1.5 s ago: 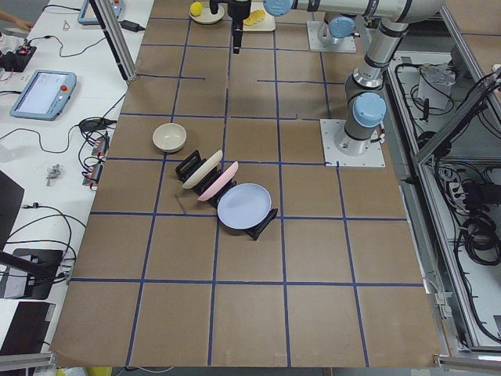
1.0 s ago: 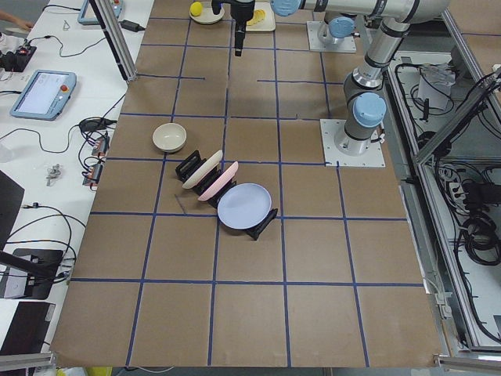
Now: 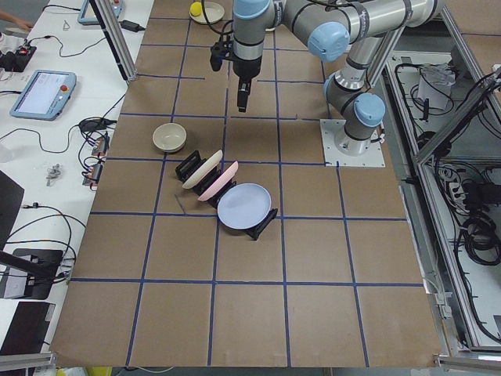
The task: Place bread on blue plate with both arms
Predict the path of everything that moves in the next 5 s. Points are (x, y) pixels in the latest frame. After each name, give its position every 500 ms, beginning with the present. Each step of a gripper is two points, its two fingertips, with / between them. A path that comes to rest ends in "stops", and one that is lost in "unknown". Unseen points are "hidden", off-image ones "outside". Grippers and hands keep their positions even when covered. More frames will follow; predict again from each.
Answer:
blue plate: (244, 206) (244, 206) (244, 206) (244, 206) (244, 206) (244, 206) (245, 206) (245, 206) (246, 205) (258, 197) (258, 171)
yellow bread loaf: hidden hidden (253, 17) (253, 17) (253, 17) (253, 17) (253, 17) (252, 16) (252, 15) (253, 1) hidden
robot's left gripper: (242, 111)/(246, 90) (255, 161)/(259, 137) (246, 212)/(250, 185) (239, 231)/(243, 205) (239, 233)/(243, 209) (237, 230)/(241, 209) (238, 225)/(240, 214) (239, 222)/(239, 220) (237, 224)/(237, 221) (244, 215)/(244, 213) (246, 192)/(247, 189)
robot's right gripper: outside outside outside outside (259, 5)/outside (256, 11)/(246, 5) (256, 17)/(247, 11) (258, 20)/(249, 14) (254, 16)/(251, 12) (254, 1)/outside outside

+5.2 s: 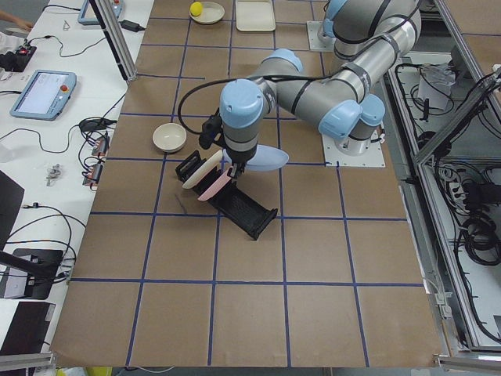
blue plate: (257, 157) (243, 115) (230, 76) (234, 72) (238, 69) (236, 71) stops
robot's left gripper: (240, 168)/(241, 166) (217, 119)/(218, 117) (212, 82)/(213, 81) (221, 74)/(222, 73) (224, 74)/(225, 72) (225, 75)/(225, 74) (221, 75)/(224, 70) (213, 75)/(222, 63) (230, 59)/(238, 45) (238, 57)/(242, 43) (242, 59)/(244, 44)
robot's right gripper: outside outside outside outside outside outside outside outside outside (255, 6)/(255, 5) (235, 31)/(235, 30)

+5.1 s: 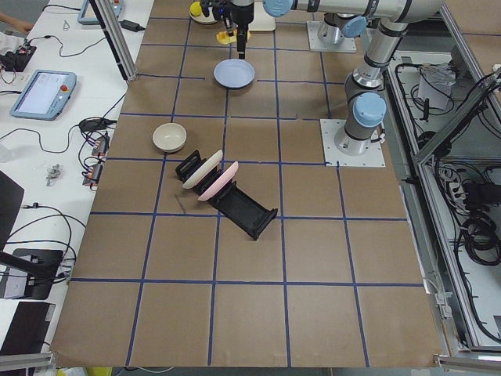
yellow bread loaf: (233, 37) (232, 49) (231, 61) (231, 70) stops
robot's right gripper: (232, 39)/(232, 38) (229, 63)/(228, 62) (231, 67)/(230, 61) (231, 59)/(229, 46) (243, 16)/(239, 5) outside stops

